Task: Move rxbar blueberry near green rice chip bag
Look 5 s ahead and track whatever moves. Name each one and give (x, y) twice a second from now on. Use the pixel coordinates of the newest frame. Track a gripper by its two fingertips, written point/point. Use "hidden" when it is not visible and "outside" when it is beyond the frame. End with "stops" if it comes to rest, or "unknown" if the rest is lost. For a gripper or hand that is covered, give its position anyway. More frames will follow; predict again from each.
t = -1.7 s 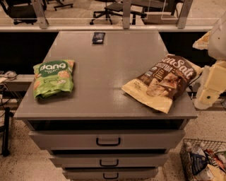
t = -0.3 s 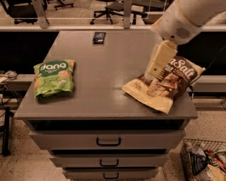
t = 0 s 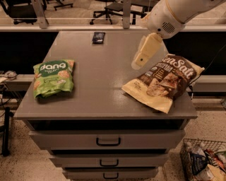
robot gripper: (135, 67)/(140, 22) (132, 65)/(139, 19) (116, 54)/(127, 13) (95, 41)/(110, 7) (78, 35)/(96, 8) (78, 40)/(99, 16) (79, 42)/(102, 21) (82, 43)/(104, 25) (83, 44)/(105, 28) (86, 44)/(103, 32) (90, 41)/(98, 35)

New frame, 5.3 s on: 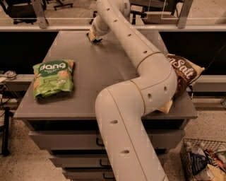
dark blue rxbar blueberry bar: (94, 37) (90, 35) (87, 33) (82, 37) (78, 40) (74, 45) (71, 49) (75, 55) (84, 59) (89, 60) (93, 65)
robot gripper: (91, 40)/(96, 36) (89, 36)/(93, 32) (87, 32)/(90, 29) (83, 36)/(86, 32) (80, 39)/(82, 36) (77, 43)/(79, 40) (75, 47)/(76, 44) (78, 53)/(79, 50) (87, 58)/(88, 54) (94, 59)/(95, 56) (97, 65)/(99, 46)

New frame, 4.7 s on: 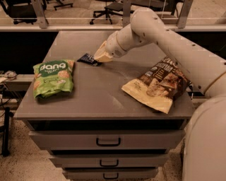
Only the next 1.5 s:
dark blue rxbar blueberry bar: (90, 60) (95, 67) (96, 69) (96, 69)
robot gripper: (95, 59)/(96, 55) (98, 68)/(100, 41) (101, 68)/(104, 32) (104, 63)/(109, 25)

